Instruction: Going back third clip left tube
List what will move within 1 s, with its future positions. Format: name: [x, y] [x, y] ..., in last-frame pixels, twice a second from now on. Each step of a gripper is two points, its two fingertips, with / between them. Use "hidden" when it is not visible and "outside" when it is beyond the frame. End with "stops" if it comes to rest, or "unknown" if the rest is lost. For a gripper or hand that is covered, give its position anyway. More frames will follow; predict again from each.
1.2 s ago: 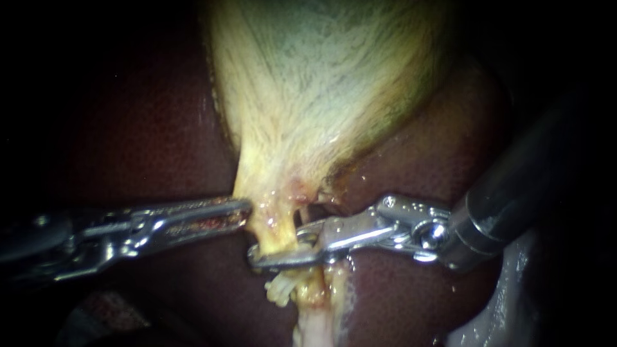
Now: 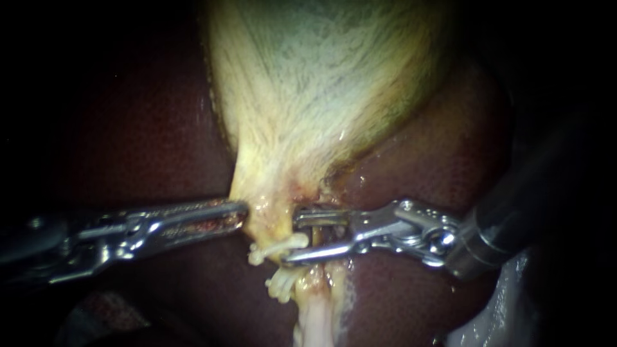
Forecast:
white surgical clip: [278, 248] [282, 246] [294, 243]
left gripper: [248, 206]/[244, 223] [254, 206]/[250, 222] [269, 205]/[264, 220]
right gripper: [295, 216]/[285, 259] [336, 205]/[339, 255] [362, 183]/[365, 240]

